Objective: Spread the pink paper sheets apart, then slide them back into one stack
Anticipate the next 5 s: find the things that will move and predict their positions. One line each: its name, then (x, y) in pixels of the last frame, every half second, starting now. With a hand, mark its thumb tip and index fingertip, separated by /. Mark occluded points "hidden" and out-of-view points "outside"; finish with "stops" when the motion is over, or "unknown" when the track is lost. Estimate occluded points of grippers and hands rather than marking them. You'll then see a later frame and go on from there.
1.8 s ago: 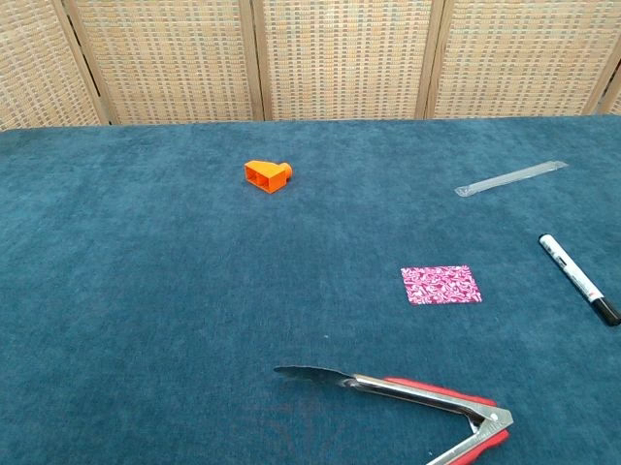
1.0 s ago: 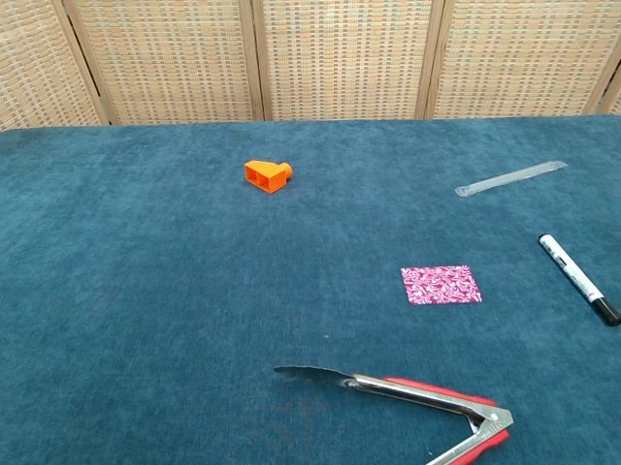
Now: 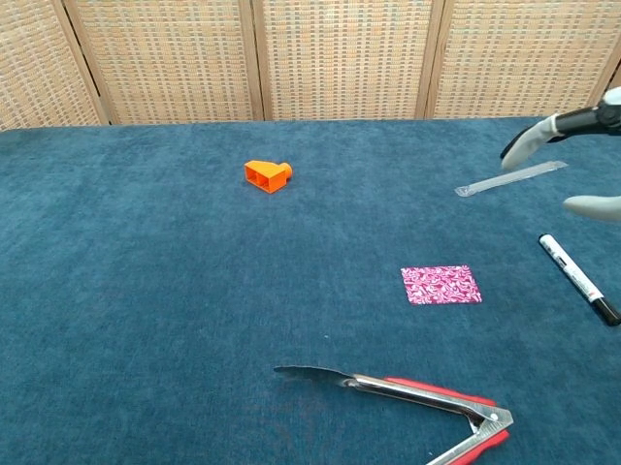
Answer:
pink patterned paper sheet: (441, 285) (441, 285) (441, 285) (441, 285) (440, 280) (439, 265) (440, 257) (440, 257) (440, 252) (440, 246) (440, 246)
silver and black robot hand: (566, 203)/(505, 168) (489, 273)/(434, 237) (493, 304)/(440, 269) (498, 323)/(446, 289) (498, 320)/(447, 286) (495, 301)/(448, 270) (492, 278)/(450, 250) (493, 289)/(448, 260) (495, 290)/(449, 260) (492, 262)/(451, 234) (497, 277)/(453, 248)

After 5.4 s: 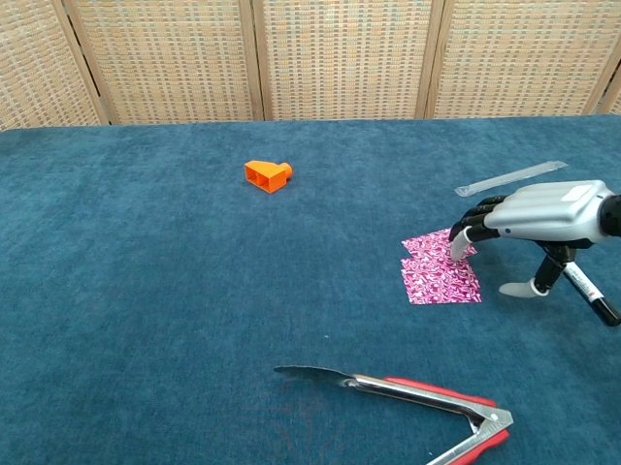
pink patterned paper sheet: (440, 246) (437, 243) (433, 234) (433, 234) (433, 234) (433, 234) (433, 234) hidden (433, 234) hidden (433, 234)
pink patterned paper sheet: (440, 274) (440, 274) (440, 274) (440, 274) (437, 275) (421, 277) (390, 280) (390, 280) (390, 279) (370, 281) (361, 283)
silver and black robot hand: (501, 289)/(455, 260) (494, 282)/(451, 254) (486, 271)/(443, 243) (487, 289)/(441, 258) (495, 319)/(442, 286) (477, 322)/(426, 290) (443, 322)/(394, 290) (434, 312)/(387, 280) (453, 319)/(406, 287) (431, 319)/(384, 288) (419, 301)/(374, 270)

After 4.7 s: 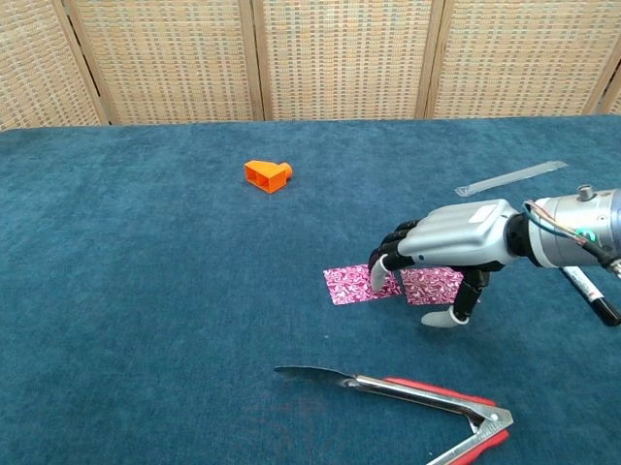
silver and black robot hand: (422, 321)/(376, 290) (417, 288)/(373, 257) (458, 296)/(411, 240) (467, 293)/(429, 235) (467, 299)/(431, 242) (468, 305)/(434, 248) (468, 308)/(435, 251) (463, 300)/(432, 245) (457, 291)/(426, 243) (451, 297)/(425, 254) (448, 298)/(426, 257)

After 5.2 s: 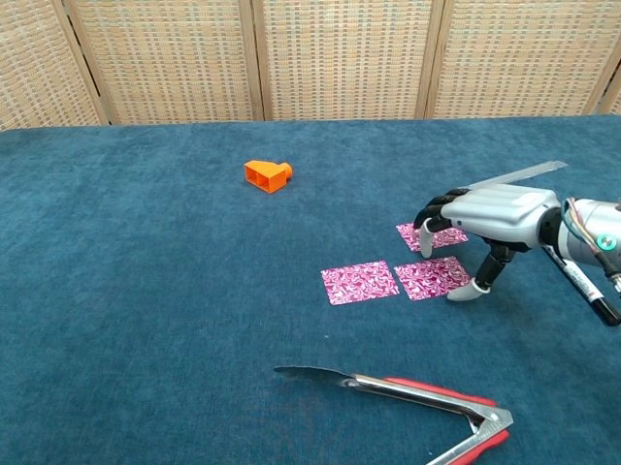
pink patterned paper sheet: (433, 278) (433, 278) (433, 278) (433, 278) (433, 278) (434, 277) (430, 268) (422, 245) (424, 227) (428, 224) (433, 229)
silver and black robot hand: (448, 297)/(426, 257) (449, 299)/(427, 259) (446, 299)/(427, 259) (445, 298)/(426, 259) (444, 297)/(427, 259) (444, 295)/(429, 258) (440, 285)/(425, 249) (432, 262)/(417, 227) (432, 243)/(418, 211) (436, 238)/(423, 209) (442, 241)/(426, 210)

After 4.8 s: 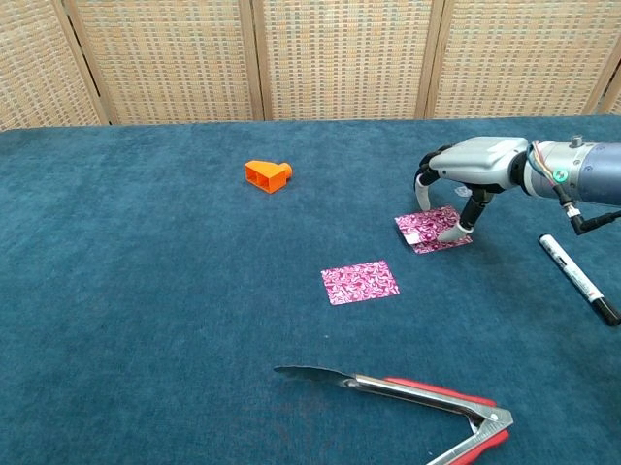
silver and black robot hand: (439, 238)/(426, 210) (448, 245)/(427, 209) (440, 259)/(408, 216) (415, 282)/(379, 231) (401, 291)/(366, 238) (397, 298)/(362, 244) (395, 293)/(362, 239) (392, 285)/(359, 233) (388, 296)/(353, 243) (383, 298)/(356, 253) (379, 299)/(358, 260)

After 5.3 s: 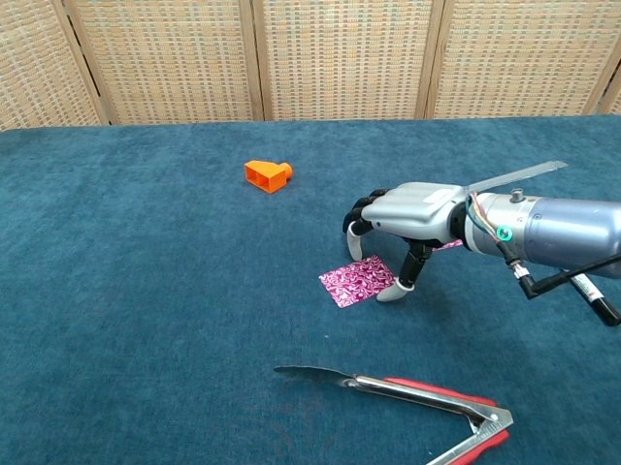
pink patterned paper sheet: (358, 281) (358, 281) (358, 281) (359, 280) (360, 279) (363, 276) (374, 247) (402, 212) (430, 219) (438, 227) (438, 233)
silver and black robot hand: (377, 298)/(358, 260) (376, 297)/(358, 260) (375, 297)/(358, 260) (377, 295)/(360, 259) (380, 292)/(364, 258) (384, 287)/(369, 253) (395, 258)/(382, 226) (422, 223)/(411, 193) (449, 228)/(439, 200) (456, 223)/(440, 185) (454, 209)/(431, 160)

